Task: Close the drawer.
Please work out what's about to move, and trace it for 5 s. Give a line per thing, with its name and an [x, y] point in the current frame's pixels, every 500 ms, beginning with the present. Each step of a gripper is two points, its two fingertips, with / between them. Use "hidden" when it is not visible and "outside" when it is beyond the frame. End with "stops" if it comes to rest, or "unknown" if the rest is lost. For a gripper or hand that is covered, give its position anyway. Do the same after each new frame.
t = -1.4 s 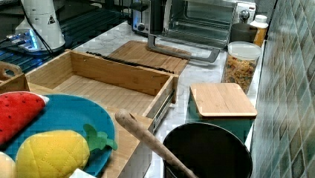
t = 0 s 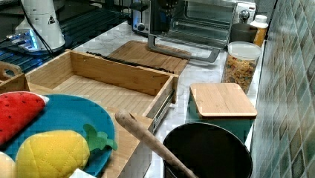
wooden drawer with black handle: [107, 89] [107, 89] [107, 89] [107, 89] [105, 91] [92, 102] [73, 120] [57, 135] stops
black robot gripper: [165, 23]/[168, 22] [156, 42]/[159, 42] [148, 55]/[151, 56] [140, 59]/[143, 60] [134, 65]/[137, 66] [122, 77]/[125, 77] [107, 92]/[110, 93] [94, 104]/[97, 105] stops

